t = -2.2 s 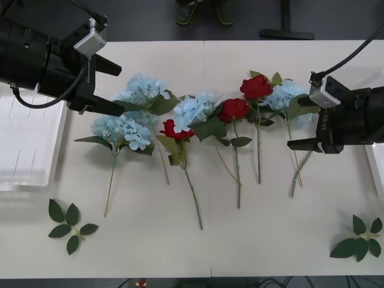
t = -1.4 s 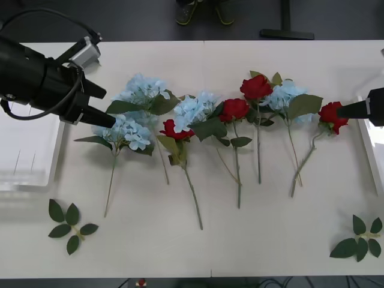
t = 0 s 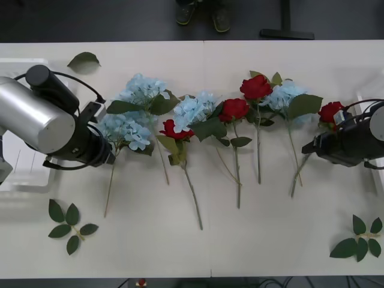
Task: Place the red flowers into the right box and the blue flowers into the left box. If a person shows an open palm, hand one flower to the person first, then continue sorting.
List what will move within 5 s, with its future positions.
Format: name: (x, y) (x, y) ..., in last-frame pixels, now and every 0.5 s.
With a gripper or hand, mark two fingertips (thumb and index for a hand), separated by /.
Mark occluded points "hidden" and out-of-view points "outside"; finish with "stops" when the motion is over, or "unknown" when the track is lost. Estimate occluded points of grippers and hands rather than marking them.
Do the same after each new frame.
blue hydrangea: (118, 147) (118, 147) (118, 147) (119, 147) (121, 147) (84, 130) (28, 110) (3, 118) (7, 123) stops
red rose: (321, 138) (322, 139) (324, 141) (333, 136) (350, 124) hidden hidden hidden hidden hidden hidden
left gripper: (109, 150)/(114, 161) (111, 151)/(123, 162) (112, 152)/(131, 163) (114, 153)/(126, 160) (117, 154)/(121, 157) (77, 138)/(81, 140) (20, 119)/(23, 120) (0, 124)/(1, 125) (0, 130)/(4, 131) (3, 127)/(24, 133) (50, 114)/(66, 126)
right gripper: (312, 140)/(302, 150) (315, 143)/(308, 149) (319, 146)/(316, 148) (329, 141)/(326, 143) (349, 128)/(346, 129) outside outside outside outside outside (362, 112)/(349, 127)

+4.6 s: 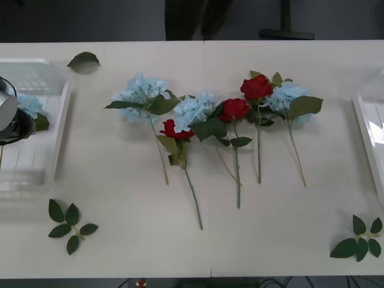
blue hydrangea: (292, 118) (292, 118) (292, 118) (292, 118) (290, 118) (295, 118) (325, 79) (335, 31) (291, 11) hidden hidden
left gripper: (3, 126)/(29, 133) (61, 111)/(76, 125) (100, 118)/(112, 131) stops
right gripper: outside (362, 112)/(349, 127) (308, 133)/(297, 147) (300, 141)/(282, 151) (291, 146)/(281, 150) (294, 146)/(291, 147) (325, 111)/(321, 112) (352, 76)/(348, 77) outside outside outside
human hand: outside outside (132, 65)/(181, 107) (127, 68)/(175, 111) (122, 68)/(169, 111) (128, 66)/(173, 108) (132, 61)/(175, 102) (130, 57)/(173, 98) outside outside outside

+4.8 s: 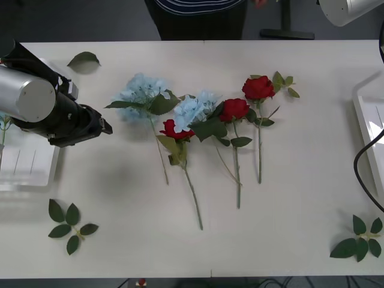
blue hydrangea: (145, 113) (145, 113) (145, 113) (145, 113) (145, 113) (145, 113) (145, 113) (145, 113) (145, 113) (136, 109) (127, 105)
left gripper: (100, 118)/(112, 131) (100, 118)/(112, 131) (100, 118)/(112, 131) (100, 118)/(112, 131) (104, 114)/(117, 128) (119, 113)/(135, 125) (139, 120)/(158, 128) (137, 121)/(155, 126) (142, 126)/(158, 127) (135, 123)/(146, 123) (128, 119)/(133, 120)
right gripper: outside outside outside outside outside (267, 43)/(259, 55) (265, 121)/(252, 136) (251, 129)/(234, 142) (257, 130)/(238, 139) (259, 130)/(246, 136) (260, 131)/(254, 134)

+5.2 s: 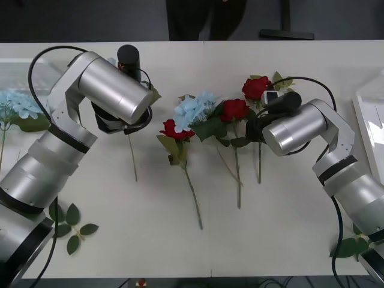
blue hydrangea: (123, 103) (95, 100) (67, 97) (61, 96) (61, 96) (61, 96) (61, 96) (61, 96) (61, 96) (56, 101) (23, 93)
red rose: (259, 115) (277, 100) (296, 84) (322, 26) (307, 5) hidden hidden hidden hidden hidden hidden
left gripper: (125, 118)/(128, 118) (92, 114)/(96, 114) (60, 109)/(63, 110) (53, 109)/(57, 109) (53, 109)/(57, 109) (53, 109)/(57, 109) (53, 109)/(57, 109) (53, 109)/(57, 109) (53, 109)/(57, 109) (49, 113)/(52, 113) (16, 107)/(20, 107)
right gripper: (261, 131)/(257, 133) (281, 111)/(277, 112) (300, 90)/(296, 92) (331, 17)/(326, 18) outside outside outside outside outside outside (281, 62)/(274, 73)
human hand: outside outside (137, 67)/(182, 110) (144, 66)/(188, 107) (171, 50)/(210, 89) outside outside outside outside outside outside

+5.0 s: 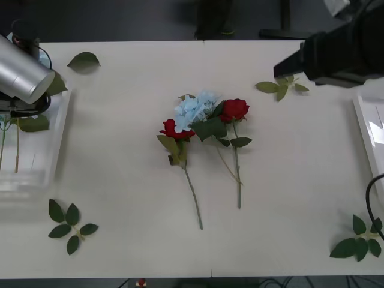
blue hydrangea: (23, 93) (6, 99) (7, 101) (7, 103) (8, 105) stops
red rose: (235, 139) (235, 139) (235, 139) (235, 139) (235, 139) (236, 138) (248, 142) (302, 86) (320, 37) hidden hidden
left gripper: (16, 107)/(20, 107) (0, 117)/(2, 118) (0, 119)/(3, 120) (0, 121)/(4, 122) (0, 122)/(9, 124) (0, 122)/(14, 125) (5, 122)/(26, 126) stops
right gripper: (281, 62)/(274, 73) (252, 129)/(237, 143) (248, 141)/(233, 150) (245, 149)/(231, 155) (240, 153)/(233, 156) (239, 151)/(236, 152) (254, 149)/(251, 151) (308, 100)/(304, 102) (328, 21)/(323, 24) outside outside
human hand: outside outside outside (127, 51)/(167, 89) (122, 56)/(163, 94) (123, 61)/(166, 100) (122, 64)/(164, 103) (121, 62)/(163, 100) (121, 61)/(162, 98) outside outside

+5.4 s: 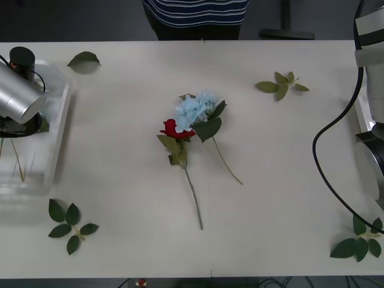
left gripper: (6, 121)/(28, 125) (9, 122)/(31, 126) (13, 123)/(35, 127) (39, 127)/(62, 127) (104, 139)/(127, 132) (151, 151)/(173, 142) (160, 159)/(181, 151) (167, 166)/(187, 158) (172, 169)/(188, 162) (176, 169)/(185, 165) (179, 169)/(183, 167)
right gripper: outside outside outside outside (260, 59)/(253, 68) (247, 135)/(240, 144) (240, 137)/(231, 147) (253, 139)/(245, 149) (291, 143)/(280, 155) (318, 146)/(298, 166) (339, 149)/(311, 174)

